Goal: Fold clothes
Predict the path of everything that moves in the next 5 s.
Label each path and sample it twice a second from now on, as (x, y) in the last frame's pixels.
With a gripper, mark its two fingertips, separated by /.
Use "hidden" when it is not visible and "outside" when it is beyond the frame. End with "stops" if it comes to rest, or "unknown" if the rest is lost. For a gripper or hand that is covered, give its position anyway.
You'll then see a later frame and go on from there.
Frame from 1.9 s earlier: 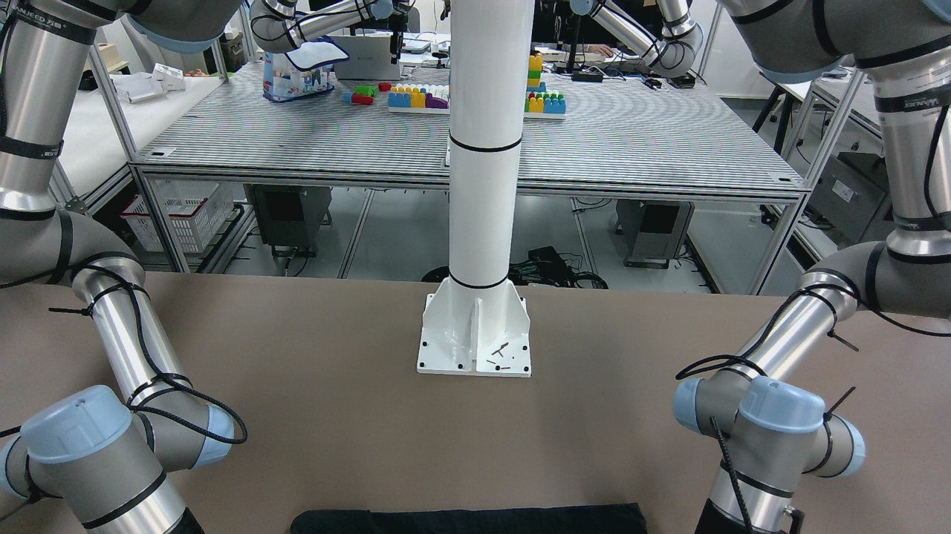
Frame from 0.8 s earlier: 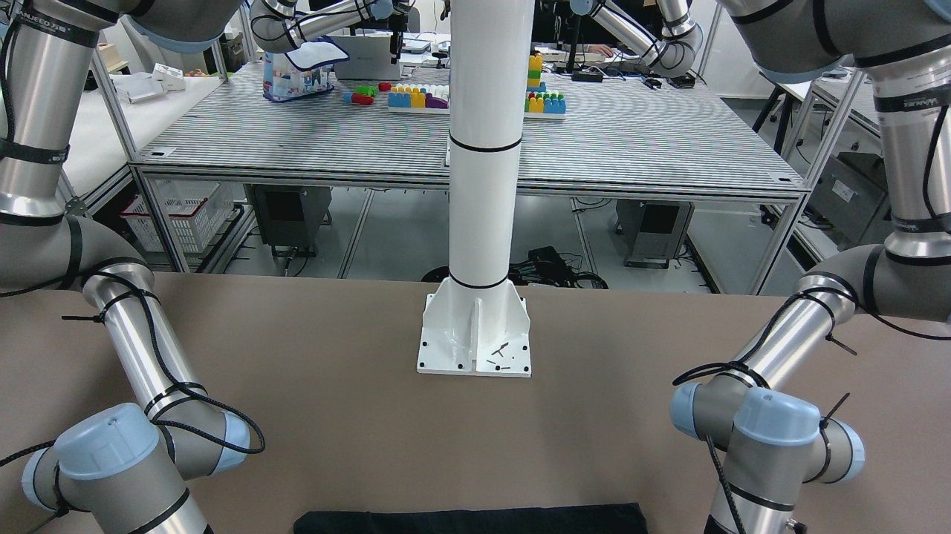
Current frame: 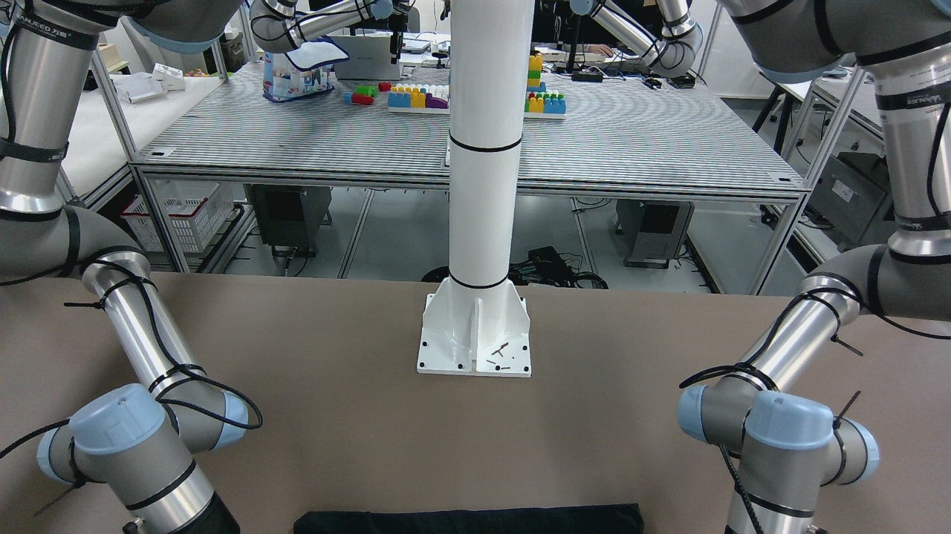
black garment: (473, 522) (473, 522) (473, 522) (473, 522) (449, 509) (423, 495) (422, 480) (421, 468) stops
left gripper: outside (328, 525)/(302, 533) (326, 522)/(306, 529) (323, 517)/(314, 521) (328, 471)/(321, 476) (335, 423)/(328, 429) (357, 384)/(351, 390) (378, 350)/(370, 356) (391, 349)/(367, 357) (393, 360)/(359, 369) (383, 384)/(345, 394)

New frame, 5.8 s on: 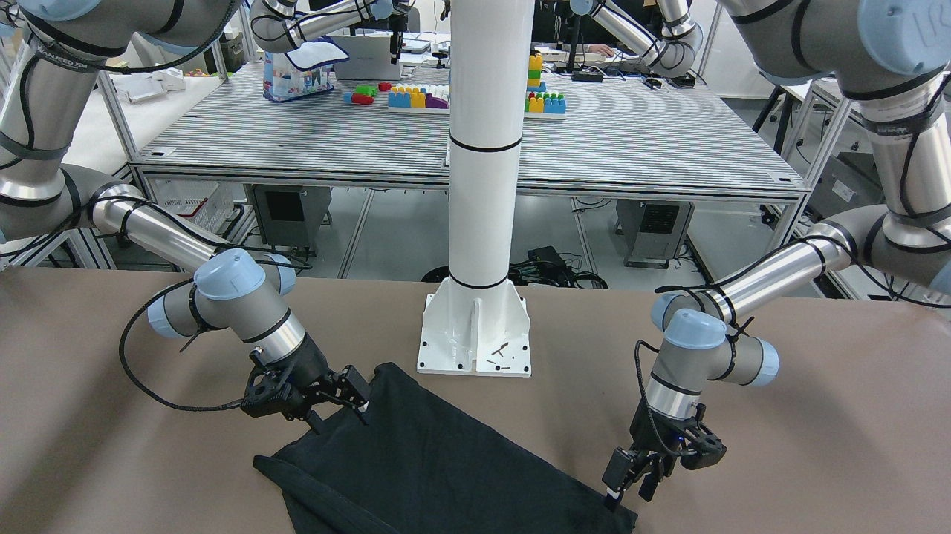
black garment: (421, 472) (421, 472) (421, 472) (421, 472) (421, 472) (427, 474) (435, 477) (443, 480) (447, 482) stops
left gripper: (367, 421)/(322, 433) (366, 424)/(320, 434) (365, 425)/(319, 436) (365, 427)/(319, 437) (364, 428)/(319, 439) (365, 428)/(319, 439) (366, 428)/(319, 439) (367, 427)/(319, 439) (371, 431)/(323, 443) (377, 437)/(328, 450) (385, 445)/(334, 458)
right gripper: (609, 507)/(645, 498) (599, 514)/(636, 506) (600, 512)/(630, 507) (604, 509)/(624, 506) (607, 507)/(618, 506) outside outside outside outside outside outside

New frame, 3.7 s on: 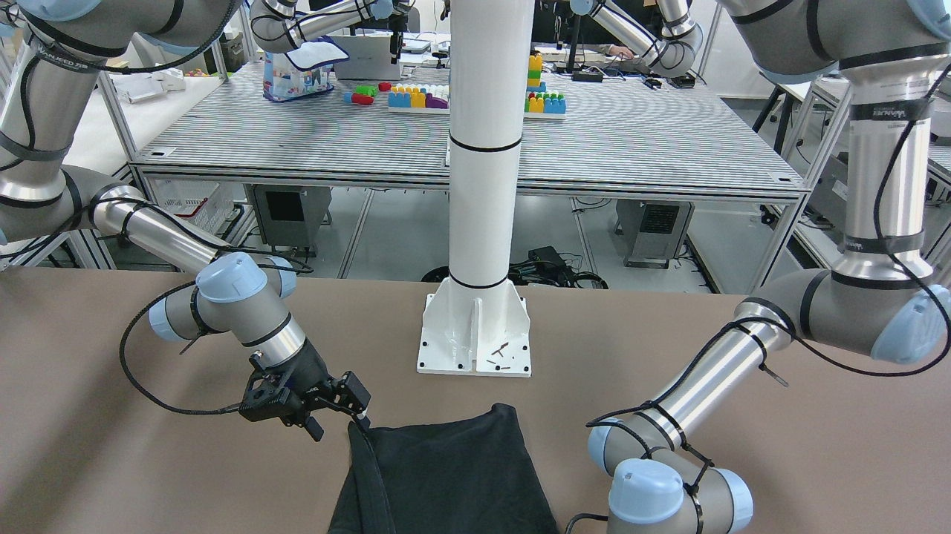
left gripper: (367, 427)/(319, 439) (373, 433)/(325, 445) (380, 439)/(330, 452) (392, 459)/(338, 470) (414, 502)/(351, 507) (429, 533)/(361, 533) outside outside outside outside outside

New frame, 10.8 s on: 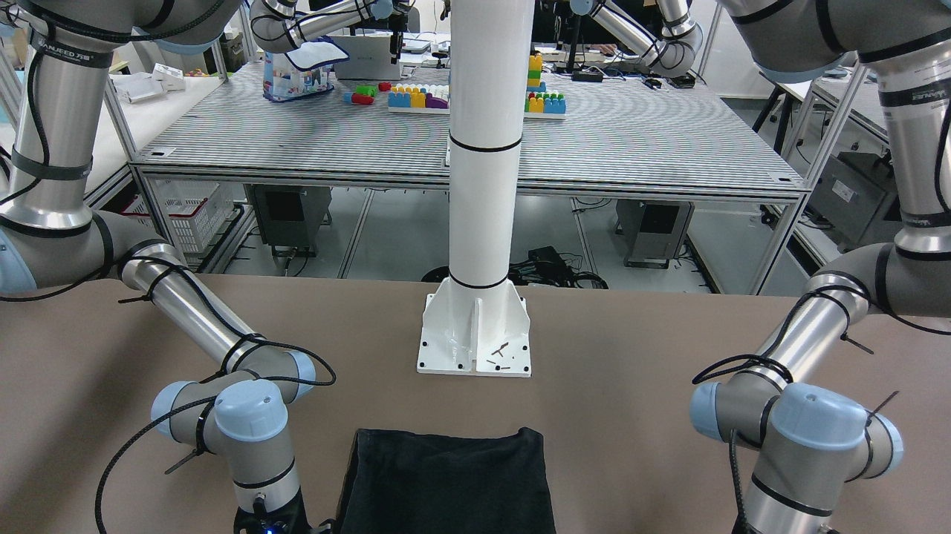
left gripper: outside outside (410, 520)/(364, 533) (405, 511)/(364, 530) (401, 500)/(364, 521) (399, 477)/(365, 497) (398, 455)/(365, 473) (399, 437)/(367, 453) (413, 443)/(378, 454) (428, 450)/(390, 455) (428, 457)/(411, 462)

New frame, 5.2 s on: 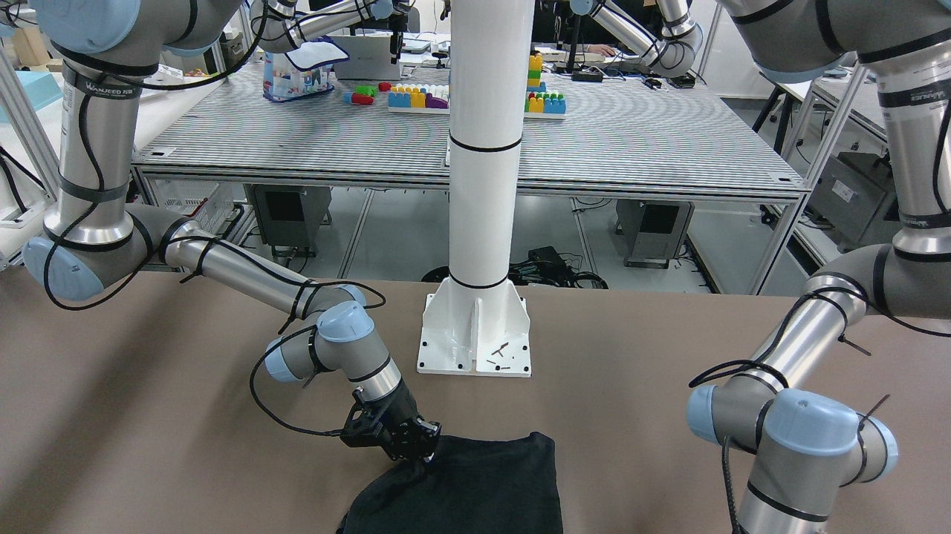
black garment: (465, 490) (466, 486) (466, 483) (467, 481) (468, 481) (468, 480) (467, 480) (467, 479) (461, 465) (456, 453) (453, 445)
left gripper: (428, 460)/(419, 464) (428, 447)/(420, 452) (428, 433)/(420, 439) (429, 430)/(421, 436) (429, 428)/(422, 434) (429, 427)/(422, 433) (429, 427)/(422, 433) (429, 427)/(422, 433) (426, 397)/(418, 403) (421, 375)/(414, 381) (418, 365)/(410, 371)
right gripper: outside outside (585, 533)/(623, 533) (569, 492)/(604, 493) (550, 444)/(582, 447) (544, 429)/(569, 432) (543, 425)/(560, 428) (541, 422)/(551, 425) (543, 401)/(552, 404) (541, 377)/(550, 381) (535, 353)/(544, 357)

